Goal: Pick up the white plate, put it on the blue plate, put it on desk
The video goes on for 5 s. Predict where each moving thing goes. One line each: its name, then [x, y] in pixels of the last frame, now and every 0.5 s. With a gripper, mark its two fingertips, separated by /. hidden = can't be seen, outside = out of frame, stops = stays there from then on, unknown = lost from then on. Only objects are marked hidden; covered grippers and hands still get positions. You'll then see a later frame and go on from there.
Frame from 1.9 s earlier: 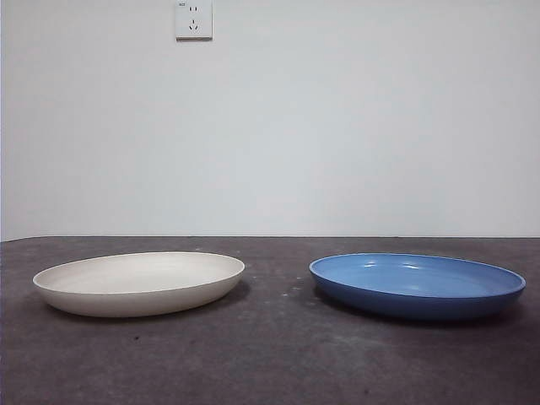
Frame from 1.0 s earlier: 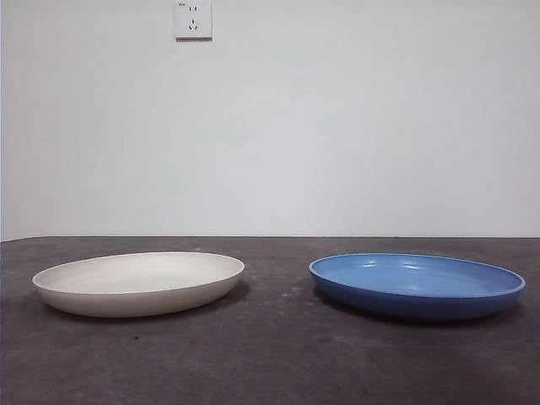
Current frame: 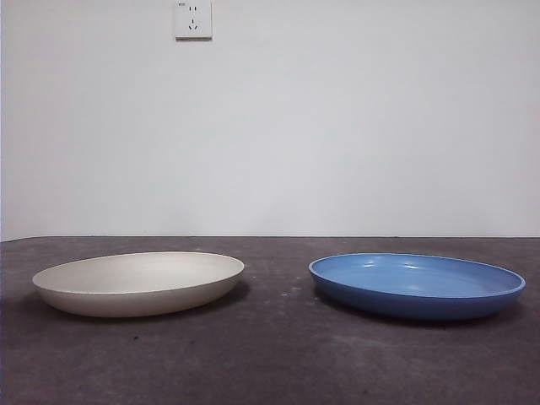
white plate: [138, 283] [138, 283] [138, 283] [138, 283] [138, 283] [138, 283] [138, 283] [140, 283] [135, 287] [151, 240] [227, 157]
left gripper: outside outside outside [4, 135]/[86, 101] [19, 204]/[100, 188] [15, 264]/[97, 251] [26, 277]/[79, 270] [44, 278]/[58, 276] [47, 277]/[53, 276] [67, 208]/[74, 207] [139, 138]/[145, 137]

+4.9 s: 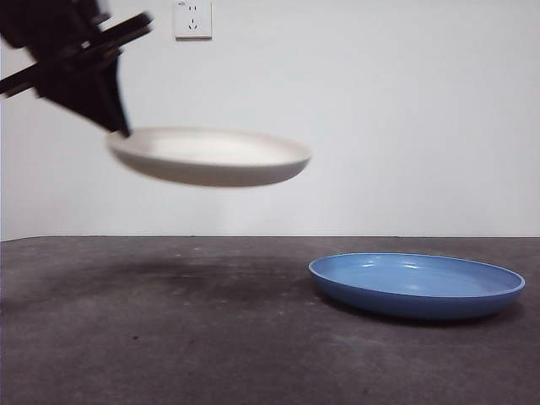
white plate: [208, 156] [298, 163] [373, 220] [407, 257] [413, 269] stops
left gripper: [121, 138]/[128, 136] [207, 143]/[212, 141] [275, 197]/[281, 196] [308, 233]/[314, 231] [300, 245]/[337, 234] [276, 172]/[326, 151] [189, 79]/[240, 42] [116, 27]/[164, 2] [108, 19]/[155, 0] stops
right gripper: outside outside outside outside outside outside outside outside [499, 99]/[538, 123] [485, 174]/[538, 195] [471, 252]/[535, 267]

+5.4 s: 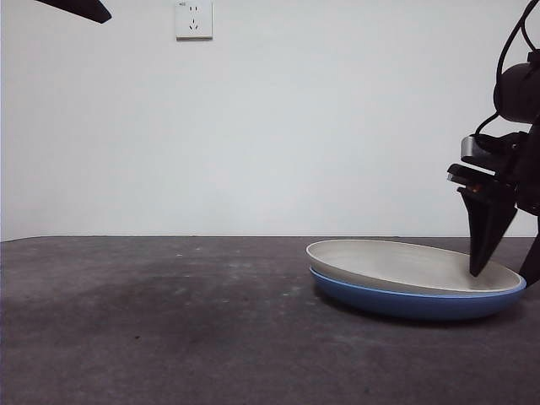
white plate: [413, 273] [412, 273] [413, 263] [388, 194] [325, 173] [286, 207] [269, 257] [267, 271] stops
blue plate: [417, 286] [415, 287] [418, 278] [392, 209] [328, 188] [288, 225] [271, 276] [270, 285] stops
right gripper: [473, 276]/[522, 286] [497, 281]/[505, 283] [496, 257]/[505, 259] [471, 191]/[479, 194] [410, 177]/[418, 180] [372, 214]/[380, 216] [356, 263]/[364, 266] [346, 262]/[371, 271] [347, 224]/[387, 241] [380, 112]/[424, 136] [446, 17]/[491, 49]

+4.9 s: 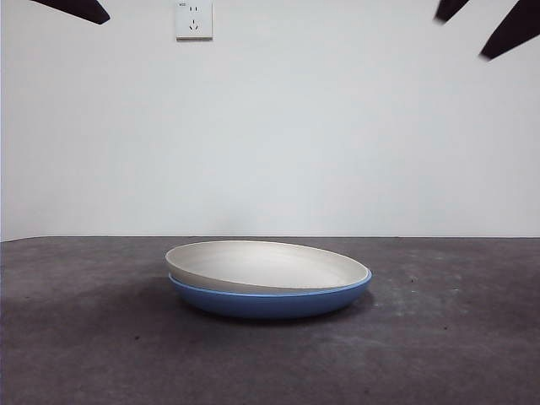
left gripper: [107, 20]/[154, 0] [107, 20]/[154, 0] [113, 7]/[158, 0] outside outside outside outside outside outside outside outside
right gripper: [437, 22]/[483, 58] [479, 0]/[524, 15] [479, 0]/[523, 11] [481, 0]/[525, 0] stops

